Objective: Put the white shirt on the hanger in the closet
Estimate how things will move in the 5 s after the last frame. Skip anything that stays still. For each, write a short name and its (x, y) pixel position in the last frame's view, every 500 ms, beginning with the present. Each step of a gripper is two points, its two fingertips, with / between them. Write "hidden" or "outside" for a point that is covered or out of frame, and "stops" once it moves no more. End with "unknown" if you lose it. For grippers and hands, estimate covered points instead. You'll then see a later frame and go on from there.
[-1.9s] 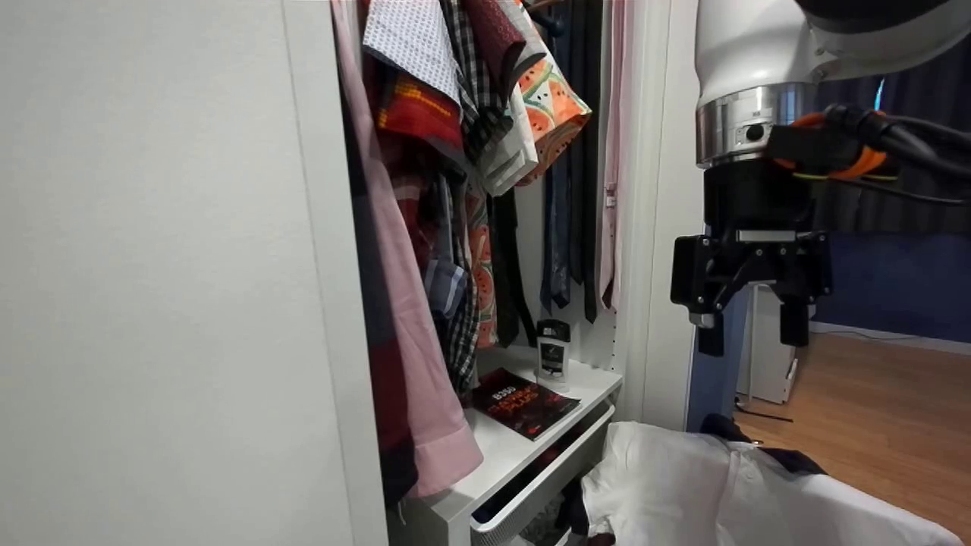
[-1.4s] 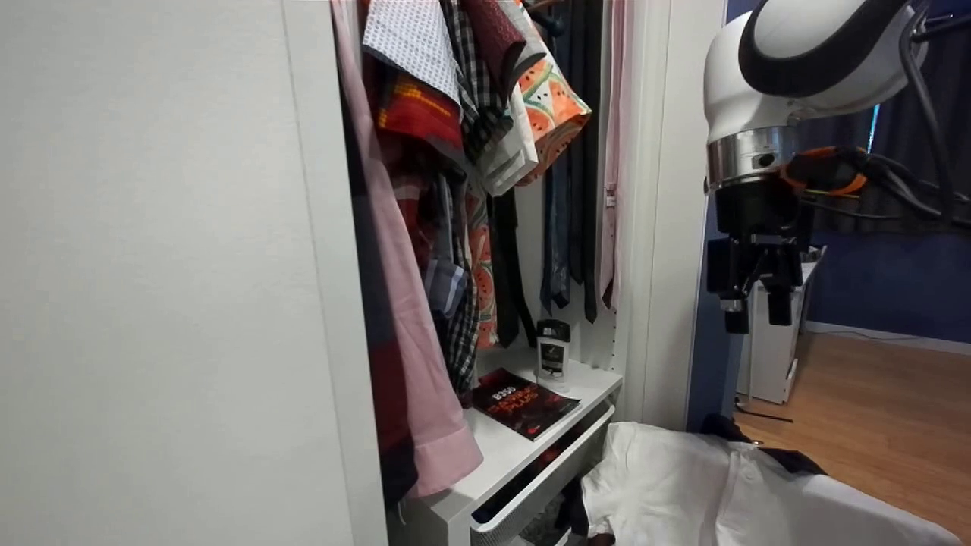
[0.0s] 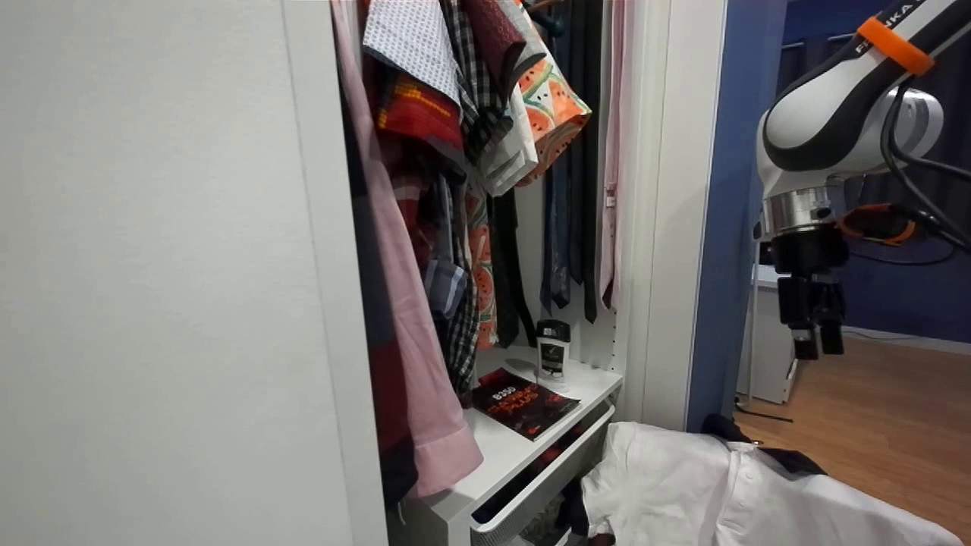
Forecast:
gripper: (832, 353)/(807, 359) (875, 372)/(866, 371) (875, 377)/(867, 374) (876, 377)/(867, 374) (909, 408)/(907, 402) (936, 438)/(948, 430) (935, 438)/(947, 430) (920, 468)/(936, 457) (908, 492)/(920, 482) (905, 493)/(917, 483) (881, 498)/(891, 486)

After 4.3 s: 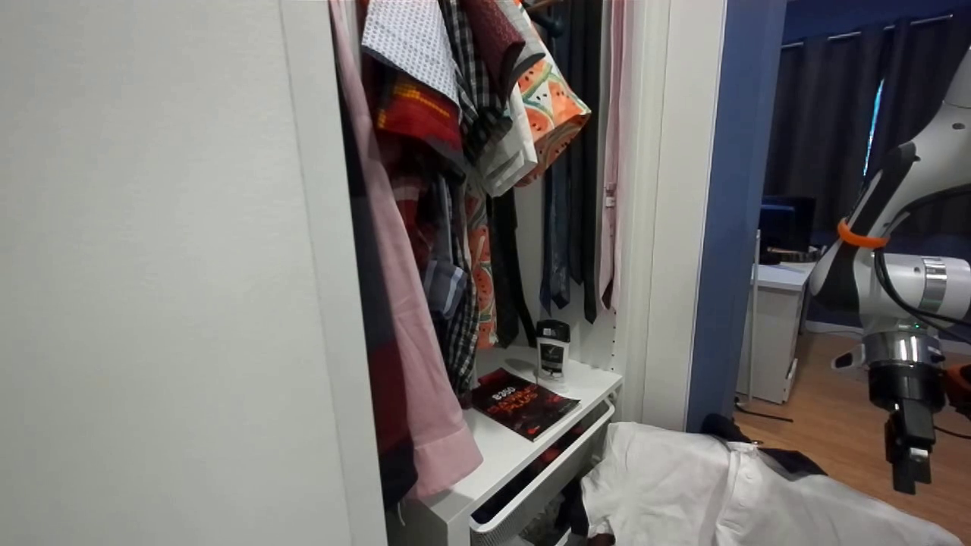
white polo shirt on wooden hanger: (743, 504) (743, 504) (743, 504) (743, 503) (742, 501) (743, 496) (745, 491) (749, 485) (780, 484) (800, 478) (806, 475)
gripper: (907, 492)/(920, 482) (894, 496)/(905, 484) (867, 503)/(875, 489) (859, 517)/(865, 502) (859, 510)/(862, 503) (855, 503)/(858, 498) (852, 483)/(855, 481) (839, 460)/(843, 460) (839, 434)/(845, 435) (826, 394)/(833, 396) (818, 388)/(825, 389)

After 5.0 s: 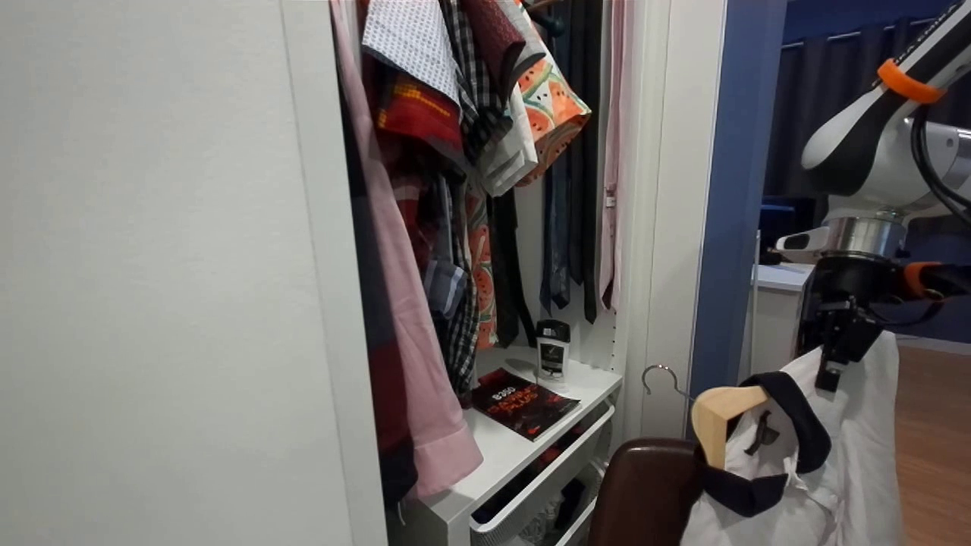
white polo shirt on wooden hanger: (806, 475) (791, 469) (738, 445) (716, 421) (705, 394) (694, 367) (681, 334) (670, 292) (664, 260) (657, 245) (646, 220)
gripper: (818, 388)/(825, 389) (806, 384)/(812, 385) (757, 331)/(761, 330) (733, 277)/(737, 276) (727, 237)/(731, 235) (724, 202)/(729, 199) (716, 172)/(720, 169) (713, 137)/(716, 135) (713, 106)/(715, 103) (704, 92)/(706, 88) (696, 75)/(698, 71)

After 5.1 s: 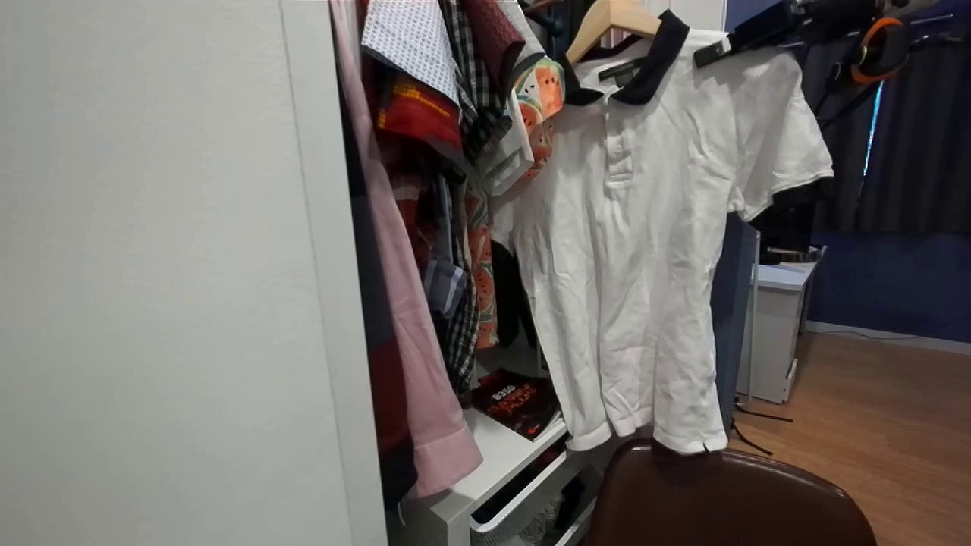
white polo shirt on wooden hanger: (645, 217) (620, 165) (597, 141) (585, 138) (581, 139) (563, 131) (545, 123) (531, 121) (525, 129) (518, 135) (506, 133)
gripper: (695, 65)/(696, 62) outside outside outside outside outside outside outside outside outside outside

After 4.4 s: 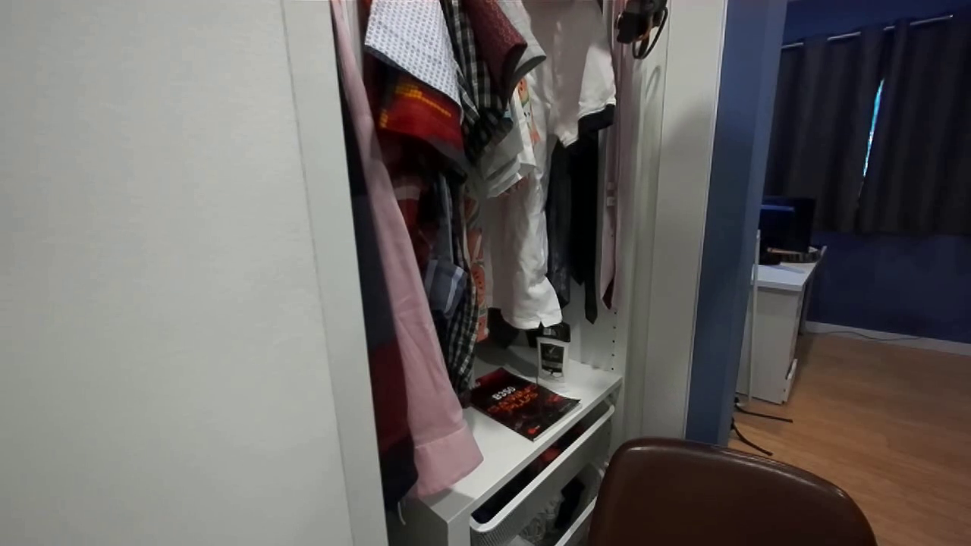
white polo shirt on wooden hanger: (520, 135) (508, 133) (497, 132) (487, 130) (484, 130) (481, 130) (481, 132) (483, 135) (485, 138) stops

